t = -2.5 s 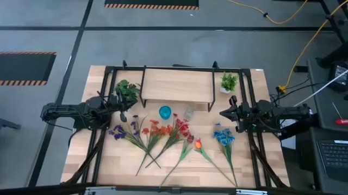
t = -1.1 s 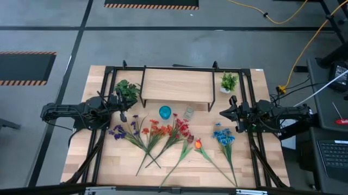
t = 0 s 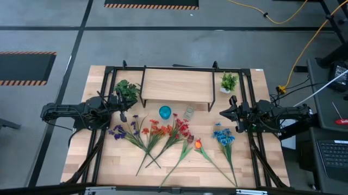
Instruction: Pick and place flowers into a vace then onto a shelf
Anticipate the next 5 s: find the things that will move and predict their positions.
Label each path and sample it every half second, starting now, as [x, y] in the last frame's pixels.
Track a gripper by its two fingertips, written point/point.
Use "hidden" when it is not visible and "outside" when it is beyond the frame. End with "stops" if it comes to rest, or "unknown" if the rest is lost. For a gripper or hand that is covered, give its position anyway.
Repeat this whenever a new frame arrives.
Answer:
robot's left gripper: [138, 101]/[138, 101] [138, 101]/[138, 101] [138, 101]/[138, 101] [138, 101]/[138, 101] [138, 106]/[138, 106] [141, 105]/[141, 105] [147, 110]/[147, 110] [153, 123]/[153, 123] [158, 129]/[158, 129] [159, 128]/[159, 128] [159, 127]/[159, 127]
robot's right gripper: [220, 114]/[220, 113] [220, 114]/[220, 113] [220, 114]/[220, 113] [220, 114]/[220, 113] [221, 111]/[221, 111] [218, 107]/[218, 107] [212, 110]/[212, 110] [211, 125]/[211, 125] [216, 134]/[216, 134] [226, 140]/[226, 140] [226, 140]/[227, 139]

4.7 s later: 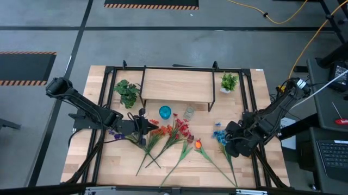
robot's right gripper: [226, 140]/[227, 139] [227, 140]/[227, 139] [228, 143]/[231, 138] [229, 146]/[233, 139] [230, 154]/[235, 148] [228, 156]/[233, 151] [227, 158]/[233, 153] [226, 158]/[232, 153] [226, 157]/[230, 154] [229, 154]/[229, 154] [229, 149]/[229, 149]

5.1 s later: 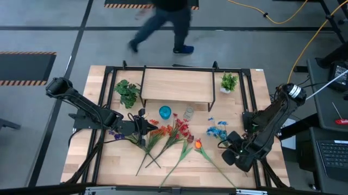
blue flower bunch: [224, 141] [221, 132] [217, 134] [216, 134] [216, 126] [210, 118] [205, 117] [201, 116] [196, 116] [194, 115] [191, 115]
robot's left gripper: [158, 128]/[158, 128] [158, 128]/[158, 128] [161, 128]/[161, 128] [162, 126]/[162, 127] [165, 115]/[166, 124] [170, 115]/[170, 124] [186, 115]/[186, 124] [193, 117]/[192, 126] [193, 118]/[192, 126] [193, 121]/[193, 124] [191, 120]/[191, 121]
robot's right gripper: [228, 148]/[228, 148] [224, 139]/[224, 139] [220, 140]/[220, 140] [215, 139]/[215, 139] [210, 129]/[210, 129] [205, 125]/[205, 125] [200, 122]/[200, 122] [193, 123]/[193, 122] [189, 121]/[189, 120] stops

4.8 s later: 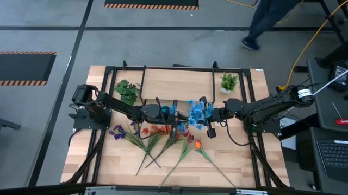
blue flower bunch: [193, 115] [187, 114] [176, 105] [167, 97] [168, 96] [171, 98] [173, 100] [174, 101] stops
robot's left gripper: [193, 121]/[193, 121] [187, 116]/[187, 117] [177, 109]/[177, 109] [170, 100]/[170, 100] [170, 101]/[170, 101] [172, 104]/[172, 104] [172, 105]/[172, 105] [172, 106]/[173, 107] stops
robot's right gripper: [189, 121]/[189, 119] [192, 121]/[191, 117] [200, 127]/[200, 127] stops

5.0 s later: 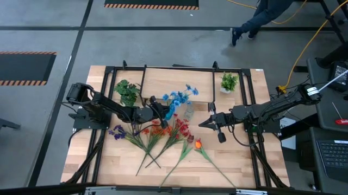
robot's left gripper: [172, 107]/[172, 108] [170, 105]/[172, 109] [169, 104]/[171, 110] [162, 108]/[164, 113] [159, 119]/[160, 125] [156, 124]/[157, 129] [153, 137]/[155, 142] [146, 148]/[149, 152] stops

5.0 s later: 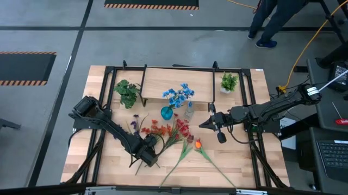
orange flower bunch: [153, 141] [158, 143] [158, 141] [154, 133] [157, 132] [164, 135] [170, 136] [173, 133] [174, 127] [173, 118] [160, 108]
robot's left gripper: [147, 149]/[149, 152] [148, 150]/[149, 151] [149, 148]/[149, 149] [143, 142]/[143, 143] [145, 138]/[145, 138] [154, 144]/[154, 145] [160, 143]/[160, 143] [162, 142]/[162, 143] [163, 129]/[163, 129] [169, 118]/[169, 118] [165, 109]/[165, 110]

